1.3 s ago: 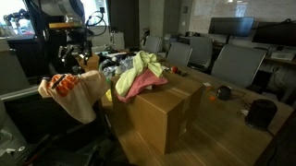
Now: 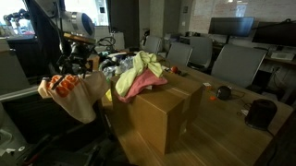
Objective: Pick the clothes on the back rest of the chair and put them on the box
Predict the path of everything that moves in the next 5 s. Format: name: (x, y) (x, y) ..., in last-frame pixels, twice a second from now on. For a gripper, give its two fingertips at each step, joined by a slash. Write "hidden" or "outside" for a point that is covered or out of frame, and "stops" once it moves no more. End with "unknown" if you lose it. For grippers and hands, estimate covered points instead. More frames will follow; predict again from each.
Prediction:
peach shirt with orange and black lettering: (76, 92) (76, 92) (76, 92) (76, 92) (77, 91) (86, 81) (96, 72) (109, 62) (121, 56) (135, 59) (138, 66)
gripper: (84, 77)/(64, 74) (84, 76)/(64, 74) (84, 77)/(64, 74) (80, 78)/(69, 76) (77, 76)/(75, 76) (83, 66)/(81, 66) (94, 55)/(93, 55) (109, 45)/(108, 45) (121, 39)/(121, 39) (142, 45)/(142, 45) (147, 55)/(148, 55)

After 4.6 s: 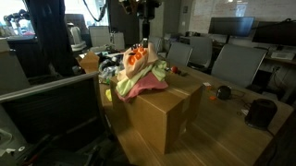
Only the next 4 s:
peach shirt with orange and black lettering: (137, 60) (138, 67) (139, 71) (140, 74) (141, 77) stops
gripper: (145, 47)/(145, 48) (145, 55)/(146, 55) (137, 55)/(139, 58) (133, 61)/(132, 63) (121, 73)/(114, 74) (116, 83)/(106, 81) (113, 90)/(102, 84) (116, 74)/(102, 69) (113, 62)/(98, 58)

